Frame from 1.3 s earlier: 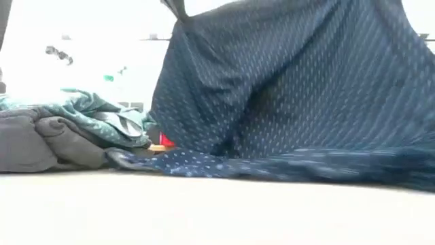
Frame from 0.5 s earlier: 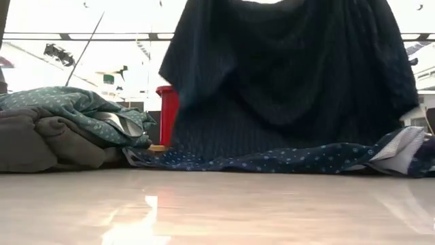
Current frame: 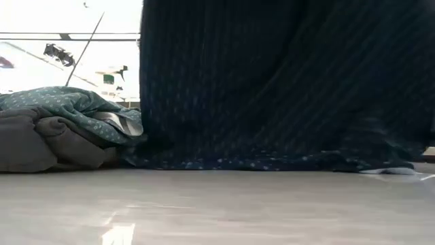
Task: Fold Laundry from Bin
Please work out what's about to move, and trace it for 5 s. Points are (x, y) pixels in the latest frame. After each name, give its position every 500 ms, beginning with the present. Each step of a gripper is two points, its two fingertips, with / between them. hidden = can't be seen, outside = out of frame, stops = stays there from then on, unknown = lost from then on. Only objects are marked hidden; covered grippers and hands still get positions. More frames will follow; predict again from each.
navy patterned shirt: (285, 85) (261, 91) (237, 96) (217, 101) (217, 101) (217, 102) (223, 103) (250, 107) (277, 111) (277, 124) (270, 138)
robot's left gripper: outside outside outside outside outside outside outside outside outside (192, 84)/(192, 84) (182, 102)/(190, 103)
robot's right gripper: outside outside outside outside outside outside outside outside outside (324, 82)/(324, 82) (303, 113)/(310, 115)

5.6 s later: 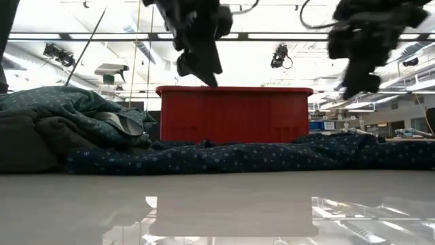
navy patterned shirt: (262, 155) (262, 155) (266, 141) (275, 107) (263, 97) (225, 118) (217, 122) stops
robot's left gripper: (213, 87)/(218, 75) (199, 130)/(205, 120) (197, 178)/(201, 179) outside outside outside outside (167, 1)/outside (188, 84)/(191, 78) (187, 122)/(197, 116) (174, 150)/(184, 147)
robot's right gripper: (340, 86)/(342, 98) outside/(432, 145) outside outside outside outside outside outside/(295, 15) (310, 101)/(316, 108) (318, 126)/(324, 130) (325, 133)/(336, 139)

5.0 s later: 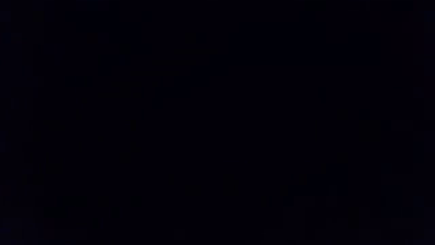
navy patterned shirt: (217, 122) (217, 122) (217, 122) (217, 122) (217, 122) (217, 122) (217, 122) (217, 122) (221, 124) (238, 129) (249, 130)
robot's left gripper: (174, 150)/(184, 147) (179, 154)/(179, 154) (177, 133)/(177, 133) (179, 126)/(180, 126) (176, 105)/(176, 105) (165, 109)/(165, 109) (167, 109)/(167, 109) (173, 118)/(173, 118) (169, 121)/(169, 121) (170, 110)/(170, 110) outside
robot's right gripper: (325, 133)/(336, 139) (325, 133)/(336, 139) (328, 138)/(337, 143) (329, 138)/(336, 143) (350, 164)/(355, 166) (344, 149)/(345, 150) (337, 134)/(337, 134) (313, 127)/(323, 137) (319, 161)/(326, 163) (327, 115)/(327, 115) outside

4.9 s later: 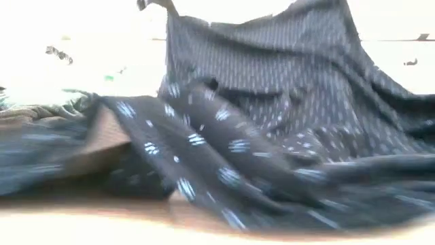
navy patterned shirt: (251, 133) (241, 118) (230, 103) (246, 102) (315, 117) (359, 125) (363, 124) (367, 122) stops
robot's left gripper: (177, 24)/(177, 24) outside outside outside outside (204, 5)/outside (269, 57)/(278, 36) (317, 74)/(329, 55) (309, 81)/(318, 68) (312, 76)/(315, 59) (303, 72)/(304, 59)

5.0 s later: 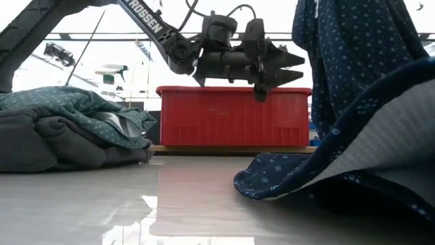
navy patterned shirt: (367, 122) (367, 122) (367, 122) (358, 122) (325, 120) (305, 134) (299, 140) (262, 119) (245, 153) stops
robot's left gripper: (303, 72)/(304, 59) (316, 80)/(319, 68) (326, 63)/(327, 60) (287, 52)/(287, 52) outside outside outside outside (183, 92)/(184, 92) (171, 101)/(176, 102) (219, 70)/(224, 64)
robot's right gripper: outside outside outside outside outside outside outside (332, 7)/(332, 7) (294, 111)/(295, 111) (289, 97)/(298, 100) (333, 98)/(341, 105)

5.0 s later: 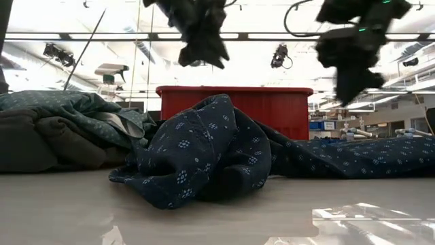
navy patterned shirt: (245, 153) (245, 153) (245, 153) (245, 154) (243, 155) (239, 153) (247, 134) (244, 122) (225, 122) (217, 122) (217, 122)
robot's left gripper: (219, 70)/(224, 64) (217, 44)/(225, 28) (201, 44)/(207, 26) (184, 79)/(185, 47) (163, 171)/(152, 163) (178, 109)/(178, 107) outside outside outside (181, 65)/(223, 16) (151, 156)/(184, 138)
robot's right gripper: (333, 98)/(341, 105) outside outside outside (412, 178)/(391, 168) outside outside outside outside outside outside

